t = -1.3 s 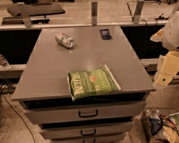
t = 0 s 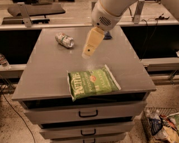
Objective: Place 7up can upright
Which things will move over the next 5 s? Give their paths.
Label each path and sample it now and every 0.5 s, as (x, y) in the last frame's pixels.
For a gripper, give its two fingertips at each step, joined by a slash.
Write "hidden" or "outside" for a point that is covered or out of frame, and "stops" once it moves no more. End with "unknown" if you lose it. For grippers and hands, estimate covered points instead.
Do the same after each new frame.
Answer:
silver and green 7up can: (65, 40) (65, 40) (65, 40) (65, 40) (65, 40) (65, 40) (65, 40) (65, 40) (65, 40) (65, 38) (64, 35)
robot gripper with yellow fingers: (85, 57)/(89, 35) (76, 56)/(81, 36) (66, 55)/(73, 36) (55, 52)/(65, 35) (49, 48)/(61, 33) (48, 46)/(61, 32) (47, 45)/(61, 32) (47, 45)/(63, 32) (55, 44)/(64, 34) (54, 39)/(62, 30) (52, 34)/(60, 26)

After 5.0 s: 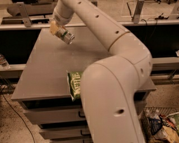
silver and green 7up can: (64, 35) (66, 32) (72, 30) (77, 33) (82, 38) (86, 40) (88, 42) (89, 42) (92, 42) (90, 43) (89, 43)
robot gripper with yellow fingers: (52, 34)/(60, 26) (55, 29)/(61, 22) (62, 26)/(67, 19) (69, 29)/(73, 22) (75, 35)/(78, 26) (80, 38)/(83, 28) (83, 39)/(85, 30) (83, 41)/(86, 31) (90, 46)/(92, 29) (97, 48)/(101, 26) (103, 48)/(107, 24)

